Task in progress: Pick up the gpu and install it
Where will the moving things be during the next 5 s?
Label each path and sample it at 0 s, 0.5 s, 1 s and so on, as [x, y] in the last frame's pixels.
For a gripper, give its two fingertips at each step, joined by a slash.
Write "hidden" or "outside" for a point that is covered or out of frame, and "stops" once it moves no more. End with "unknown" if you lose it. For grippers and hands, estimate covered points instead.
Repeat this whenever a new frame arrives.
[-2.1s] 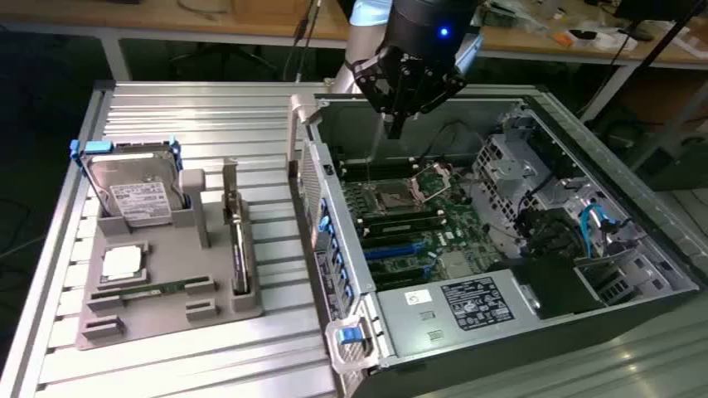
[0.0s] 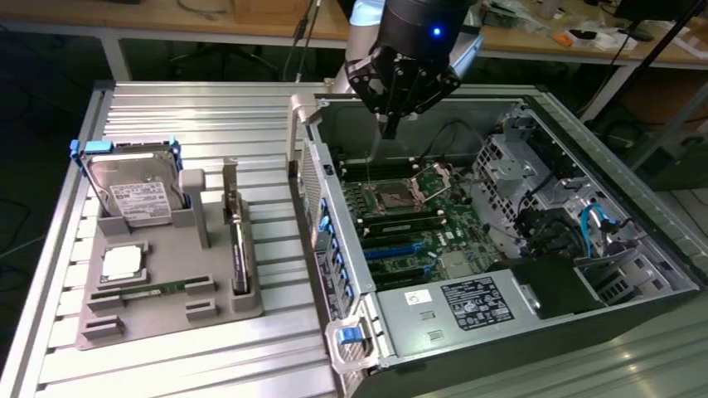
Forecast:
gripper: [386, 135]/[386, 135] [384, 136]/[384, 136] [381, 136]/[381, 136] [379, 136]/[378, 136] [375, 136]/[375, 136] [371, 136]/[370, 136] [367, 137]/[366, 137] [363, 137]/[362, 137] [358, 137]/[357, 137] [352, 137]/[352, 138] [343, 138]/[342, 138]

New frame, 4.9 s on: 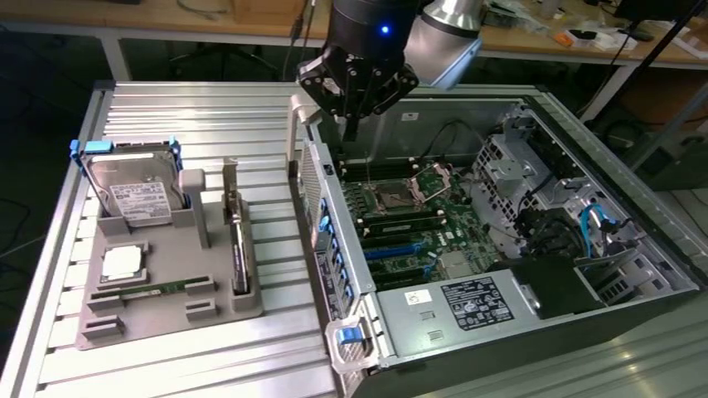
gripper: [346, 138]/[346, 138] [336, 138]/[335, 138] [329, 139]/[329, 139] [323, 139]/[323, 139] [318, 139]/[317, 139] [309, 140]/[309, 140] [302, 140]/[302, 140] [294, 140]/[294, 141] [287, 141]/[286, 141] [279, 141]/[279, 141] [272, 142]/[272, 142]

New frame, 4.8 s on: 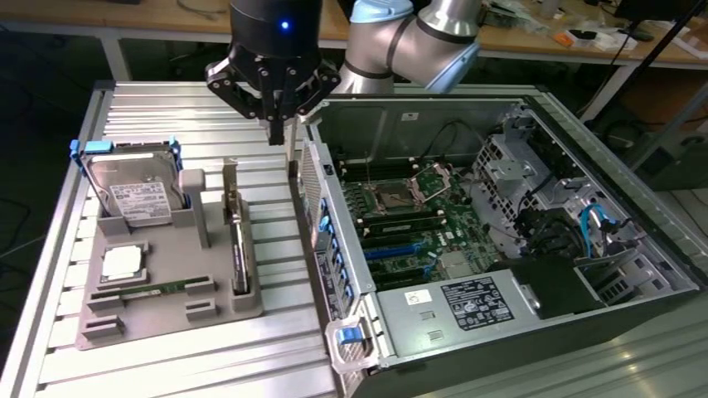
gripper: [275, 141]/[275, 142] [268, 142]/[267, 142] [261, 142]/[260, 142] [254, 143]/[254, 143] [246, 143]/[245, 143] [244, 143]/[244, 143] [244, 143]/[244, 143] [244, 143]/[244, 143] [244, 143]/[244, 143] [248, 143]/[240, 144] [259, 141]/[229, 144]

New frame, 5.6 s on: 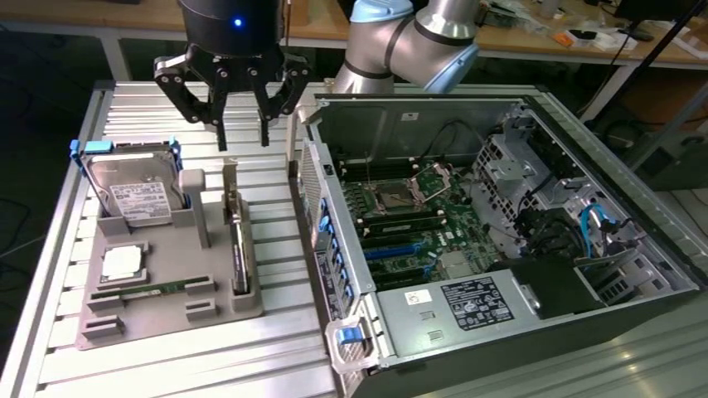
gripper: [259, 141]/[228, 144] [262, 140]/[225, 144] [262, 141]/[225, 146] [261, 144]/[225, 148] [260, 146]/[224, 151] [259, 149]/[223, 153] [257, 151]/[221, 155] [255, 153]/[219, 158] [254, 155]/[218, 159] stops

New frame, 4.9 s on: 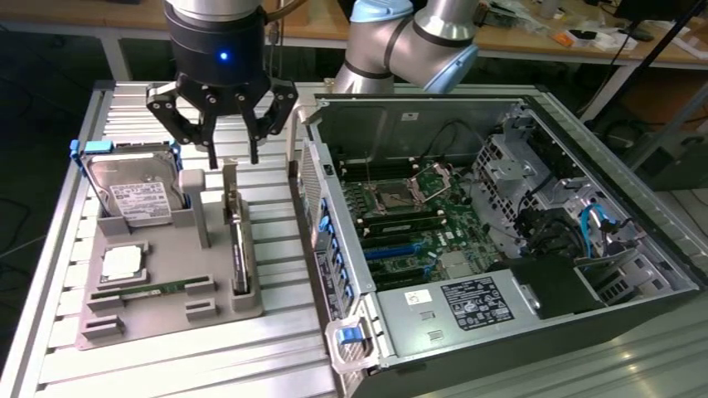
gripper: [252, 158]/[216, 163] [251, 160]/[215, 164] [249, 162]/[213, 167] [247, 164]/[212, 169] [245, 166]/[210, 171] [244, 168]/[209, 173] [243, 170]/[208, 174] [241, 171]/[206, 176] stops

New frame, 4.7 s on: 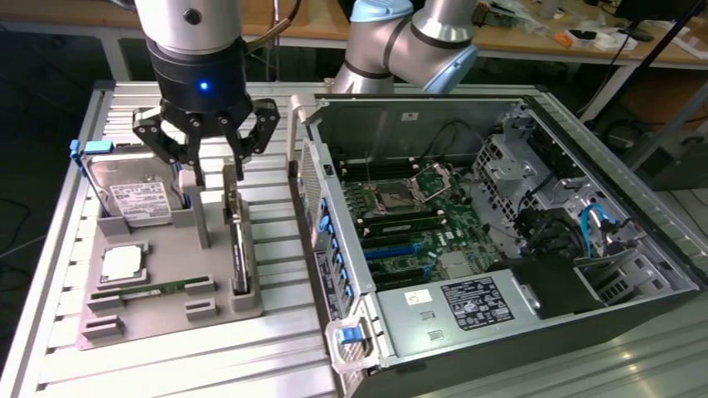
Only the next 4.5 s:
gripper: [238, 174]/[203, 179] [239, 174]/[204, 179] [242, 176]/[207, 181] [244, 177]/[210, 182] [245, 178]/[211, 184] [245, 179]/[211, 184] [245, 181]/[211, 186] [246, 185]/[212, 191] [247, 192]/[213, 197] [249, 197]/[216, 203]

